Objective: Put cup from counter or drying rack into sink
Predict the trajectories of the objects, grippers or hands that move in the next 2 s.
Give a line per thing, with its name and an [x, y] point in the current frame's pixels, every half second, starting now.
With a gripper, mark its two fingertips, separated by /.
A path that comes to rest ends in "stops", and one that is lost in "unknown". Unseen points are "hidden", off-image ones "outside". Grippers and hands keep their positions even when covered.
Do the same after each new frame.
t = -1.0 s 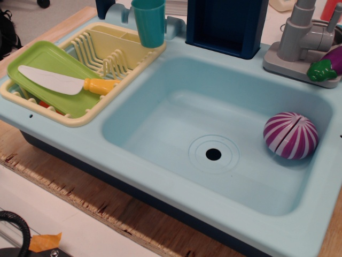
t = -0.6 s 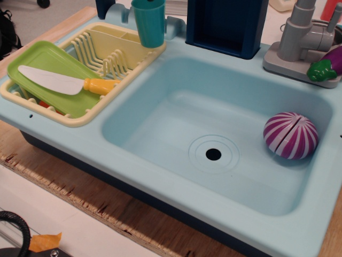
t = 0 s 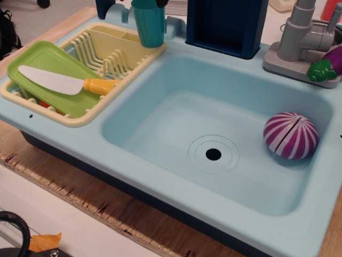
teal plastic cup: [150, 21] [146, 21] [138, 22] [161, 33] [183, 91]
robot gripper: [122, 1]/[162, 7] [123, 13]/[159, 18] [119, 24]/[152, 26] [141, 24]/[178, 26] [163, 40]/[209, 35]

